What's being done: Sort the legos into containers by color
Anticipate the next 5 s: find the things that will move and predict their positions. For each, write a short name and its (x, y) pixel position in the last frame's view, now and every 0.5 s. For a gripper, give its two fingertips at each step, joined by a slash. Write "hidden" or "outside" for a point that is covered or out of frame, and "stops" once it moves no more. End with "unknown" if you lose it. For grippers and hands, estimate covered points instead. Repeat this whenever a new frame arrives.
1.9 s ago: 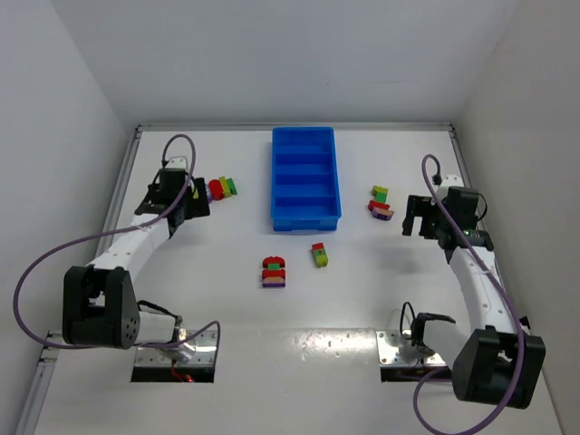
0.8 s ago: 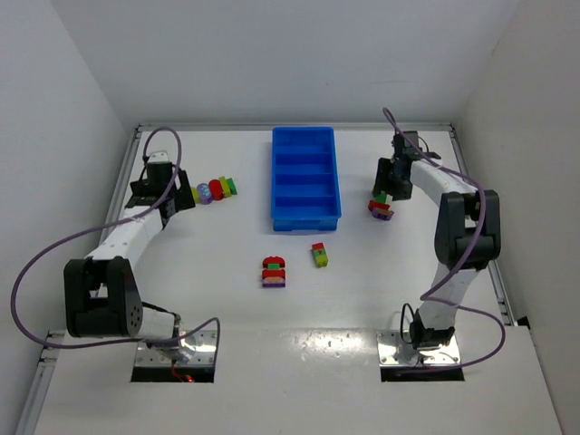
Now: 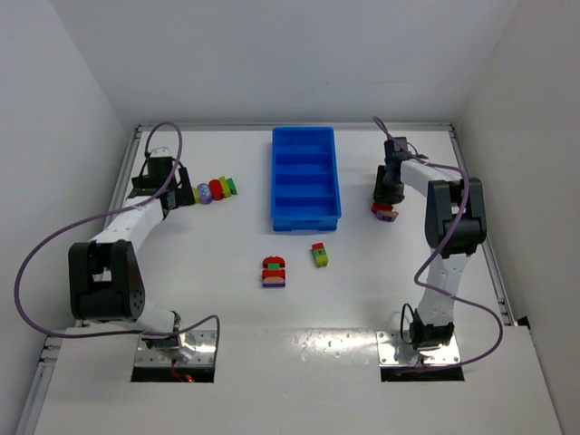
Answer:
lime green lego brick: (382, 192) (354, 198) (323, 211) (307, 214) (300, 215) (297, 214) (298, 209) (301, 145) (289, 138) (289, 147) (288, 149)
red curved lego brick: (382, 208) (364, 215) (338, 227) (322, 227) (318, 227) (316, 227) (324, 230) (349, 234) (359, 218) (362, 216) (357, 216)
purple printed lego brick: (386, 216) (369, 221) (346, 229) hidden hidden hidden hidden hidden (368, 222) (371, 220) (366, 220)
robot's left gripper: (153, 206)/(183, 199) (206, 206)/(228, 211) (274, 195)/(285, 203) (291, 206)/(302, 212) (297, 206)/(305, 213) (302, 212)/(305, 214) (301, 210)/(304, 212) (298, 145)/(305, 147) (288, 134)/(296, 136) (281, 138)/(298, 143) (291, 142)/(307, 146)
robot's right gripper: (378, 202)/(387, 204) (366, 209)/(374, 206) (327, 221)/(332, 213) (312, 222)/(317, 213) (307, 222)/(311, 213) (305, 220)/(310, 211) (318, 227)/(323, 217) (340, 227)/(347, 219) (352, 205)/(362, 201) (355, 204)/(364, 200) (349, 205)/(358, 201)

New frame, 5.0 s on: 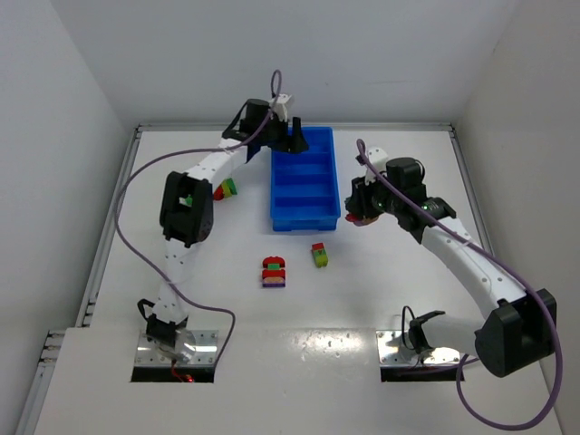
green lego brick: (350, 202) (349, 194) hidden hidden hidden (377, 189) (387, 211) (394, 239) (394, 227) stops
green lego brick: (352, 208) (350, 200) hidden hidden hidden (372, 191) (382, 214) (393, 242) (394, 231) stops
red curved lego brick: (356, 216) (352, 206) (360, 197) (362, 195) (364, 194) (364, 195) (355, 204) (349, 205) (346, 205) (343, 206) (349, 220)
purple printed lego brick: (365, 220) (356, 215) (361, 209) (362, 208) (362, 208) (361, 208) (353, 216) (346, 217) (343, 216) (341, 216) (343, 230)
robot's left gripper: (292, 143)/(308, 147) (289, 185)/(301, 189) (309, 199)/(328, 205) (341, 198)/(358, 205) (357, 198)/(371, 206) (359, 204)/(366, 207) (350, 212)/(356, 216) (342, 213)/(348, 218) (340, 212)/(346, 217) (337, 212)/(343, 217) (344, 226)/(343, 232)
robot's right gripper: (348, 205)/(357, 201) (346, 193)/(354, 195) (364, 184)/(372, 192) (365, 185)/(371, 194) (366, 187)/(371, 196) (373, 181)/(378, 190) (381, 211)/(388, 218) (391, 236)/(400, 239) (389, 222)/(404, 225) (369, 205)/(392, 205) (346, 219)/(353, 207)

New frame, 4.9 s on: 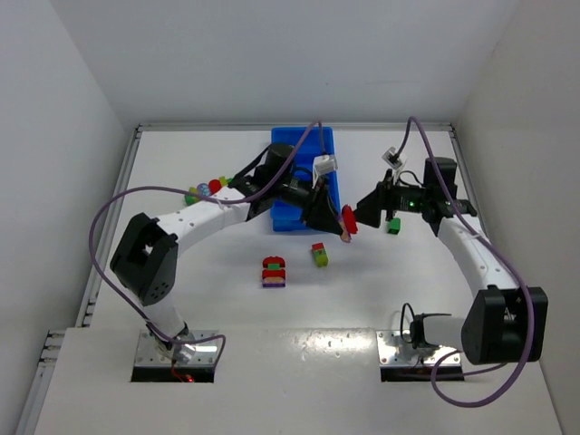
red curved lego brick: (349, 219) (347, 224) (343, 217) (345, 220) (351, 212) (344, 181) (340, 173) (347, 170) (346, 172) (334, 175) (317, 178)
purple printed lego brick: (343, 229) (341, 234) (336, 227) (338, 230) (326, 236) (294, 195) (296, 159) hidden hidden (314, 169) (314, 169)
robot's left gripper: (343, 225)/(343, 231) (341, 229)/(339, 234) (337, 223)/(335, 228) (342, 228)/(340, 233) (331, 232)/(330, 238) (288, 198)/(293, 203) (289, 150)/(297, 153) (311, 157)/(319, 160) (307, 153)/(326, 161) (260, 113)/(283, 116) (232, 132)/(255, 132)
robot's right gripper: (347, 216)/(355, 204) (351, 226)/(356, 212) (351, 230)/(353, 214) (341, 225)/(340, 219) (342, 220)/(342, 215) (340, 183)/(343, 178) (333, 176)/(339, 171) (341, 171)/(348, 166) (344, 174)/(350, 169) (322, 180)/(327, 175) (311, 183)/(317, 178)

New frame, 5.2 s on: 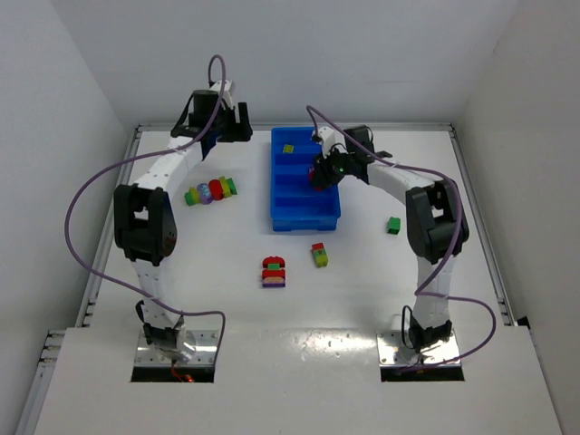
green lego brick: (394, 224) (394, 224) (394, 224) (394, 224) (394, 224) (394, 224) (392, 223) (376, 204) (377, 203) (384, 211) (384, 210)
green lego brick: (393, 228) (393, 228) (393, 228) (393, 228) (393, 228) (393, 228) (391, 227) (373, 209) (371, 207) (377, 214) (377, 213)
red curved lego brick: (316, 178) (313, 185) stops
robot's left gripper: (228, 131)/(251, 131) (230, 130)/(252, 130) (252, 150)/(276, 153) (253, 153)/(278, 154) (252, 152)/(276, 154) (251, 153)/(275, 154) (253, 154)/(276, 156) (290, 182)/(308, 193) (333, 203)/(340, 227) (360, 206)/(365, 233) (369, 200)/(376, 226)
robot's right gripper: (311, 183)/(316, 178) (310, 184)/(326, 171) (372, 206)/(391, 203) (390, 217)/(406, 220) (390, 215)/(404, 219) (391, 218)/(400, 220) (391, 217)/(399, 219) (373, 194)/(380, 200) (381, 194)/(385, 203) (386, 206)/(389, 216) (384, 205)/(387, 215)

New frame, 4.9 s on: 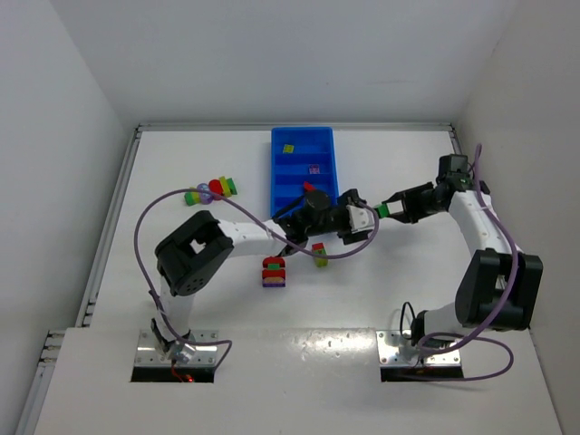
green lego brick: (384, 210) (383, 209) (383, 209) (381, 211) (386, 199) (339, 169) (319, 193) (317, 202) (319, 211) (325, 212) (325, 212)
green lego brick: (377, 213) (376, 211) (374, 212) (368, 214) (348, 192) (301, 183) (295, 201) (296, 205) (304, 210) (313, 212) (313, 212)
robot's left gripper: (367, 203)/(373, 229) (374, 195)/(381, 221) (377, 204)/(380, 215) (372, 212)/(375, 223) (346, 190)/(352, 200) (292, 175)/(300, 181) (295, 197)/(303, 201) (290, 199)/(299, 203) (287, 195)/(300, 201) (251, 163)/(273, 170) (218, 190)/(241, 194)
robot's right gripper: (385, 205)/(387, 215) (383, 204)/(385, 214) (382, 202)/(385, 212) (382, 207)/(384, 217) (392, 195)/(394, 204) (338, 156)/(346, 158) (316, 189)/(324, 187) (315, 195)/(323, 192) (309, 197)/(331, 191) (326, 207)/(339, 198) (334, 260)/(346, 253)

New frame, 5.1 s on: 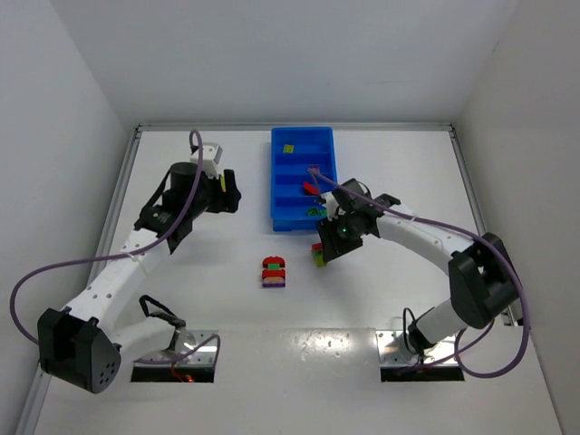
red, green and lime lego stack: (320, 255) (320, 255) (320, 253) (320, 252) (321, 252) (320, 251) (319, 239) (324, 206) (319, 207) (327, 201) (343, 194)
robot's left gripper: (215, 191)/(239, 194) (205, 197)/(229, 198) (204, 197)/(229, 198) (207, 197)/(231, 198) (208, 197)/(233, 199) (208, 197)/(234, 199) (222, 206)/(245, 213) (279, 203)/(283, 214) (308, 214)/(301, 226) (293, 213)/(286, 226) (280, 221)/(280, 236)
robot's right gripper: (325, 260)/(337, 254) (320, 259)/(333, 254) (313, 256)/(328, 251) (315, 250)/(331, 246) (312, 242)/(326, 239) (316, 242)/(324, 241) (312, 226)/(320, 225) (322, 193)/(329, 190) (318, 195)/(324, 192) (329, 179)/(335, 180) (349, 185)/(355, 189)

